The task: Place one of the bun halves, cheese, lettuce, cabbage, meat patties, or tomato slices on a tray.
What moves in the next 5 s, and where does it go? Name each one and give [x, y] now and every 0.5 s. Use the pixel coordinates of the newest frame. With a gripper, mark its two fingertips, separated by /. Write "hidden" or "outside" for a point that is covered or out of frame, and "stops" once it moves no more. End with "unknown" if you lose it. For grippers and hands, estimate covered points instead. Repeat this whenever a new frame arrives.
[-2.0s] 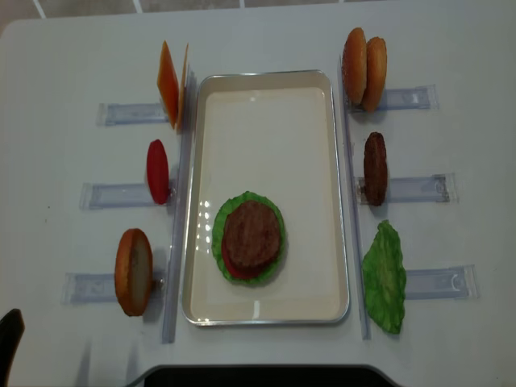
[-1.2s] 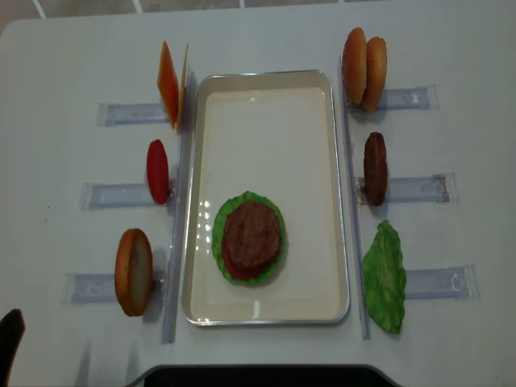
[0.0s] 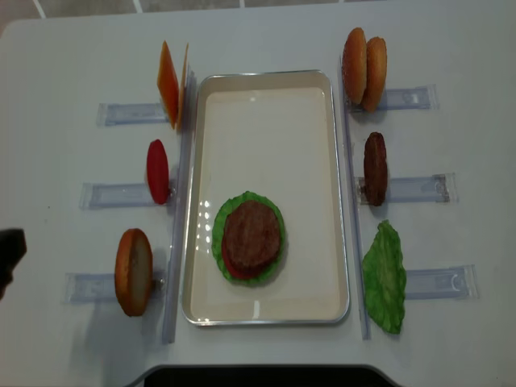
orange cheese slice: [182, 88] [182, 88] [182, 88] [182, 88] [182, 88] [182, 88] [182, 88] [182, 88] [182, 88] [181, 89] [187, 47]
black robot gripper: [0, 289]/[8, 281] [30, 108]/[71, 103] [64, 74]/[100, 70] [116, 65]/[150, 65] [168, 71]/[202, 76] [162, 68]/[196, 72] [164, 79]/[196, 85] [169, 85]/[200, 90] [179, 89]/[194, 91] [180, 91]/[187, 93] [185, 36]/[190, 38]

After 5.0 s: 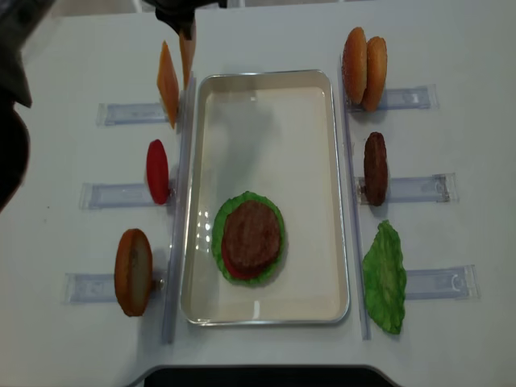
orange cheese slice: [187, 47] [173, 74] [158, 102] [138, 123] [137, 123] [145, 157] [153, 191] [210, 191] [234, 191] [234, 203] [246, 222]
black robot gripper: [185, 36]/[190, 38] [169, 65]/[175, 66] [153, 94]/[159, 94] [132, 118]/[139, 118] [131, 119]/[138, 119] [140, 154]/[146, 153] [148, 188]/[154, 187] [207, 190]/[212, 187] [230, 192]/[232, 189] [229, 206]/[230, 202] [241, 223]/[243, 220]

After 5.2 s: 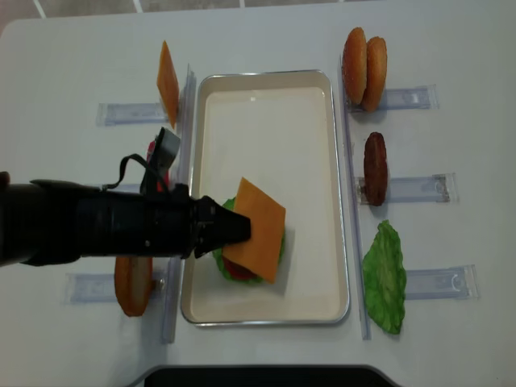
orange cheese slice: [254, 231] [254, 231] [250, 226] [240, 211] [243, 212] [246, 218] [250, 227] stops
black robot gripper: [249, 231]/[251, 228] [249, 230]/[251, 228] [245, 226]/[247, 224] [235, 211]/[237, 209] [237, 212]/[239, 210] [241, 218]/[242, 216] [244, 226]/[246, 224] stops

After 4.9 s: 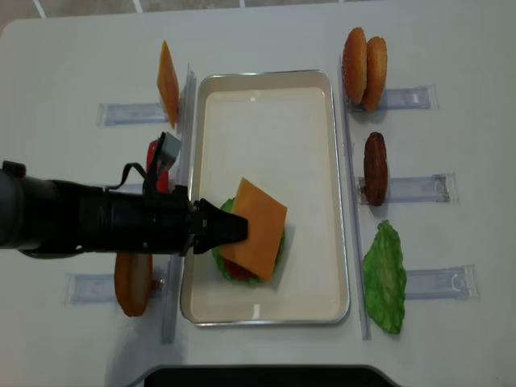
black robot gripper: [246, 231]/[248, 229] [247, 222]/[248, 219] [245, 223]/[247, 220] [246, 229]/[248, 222] [245, 236]/[247, 225] [238, 232]/[238, 218] [232, 217]/[234, 202] [174, 178]/[189, 171] [67, 138]/[102, 145] [15, 138]/[44, 139] [0, 157]/[0, 157]

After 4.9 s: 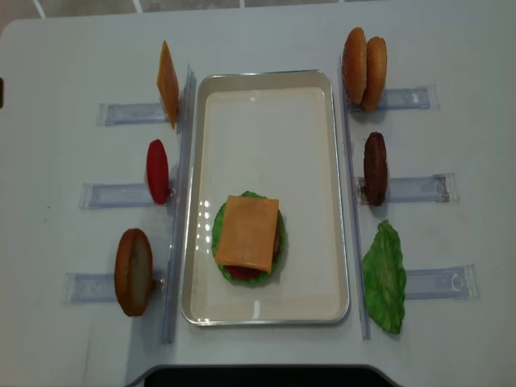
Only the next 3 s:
black robot gripper: [0, 157]/[0, 157] outside [0, 316]/[26, 314] [0, 315]/[23, 312] stops

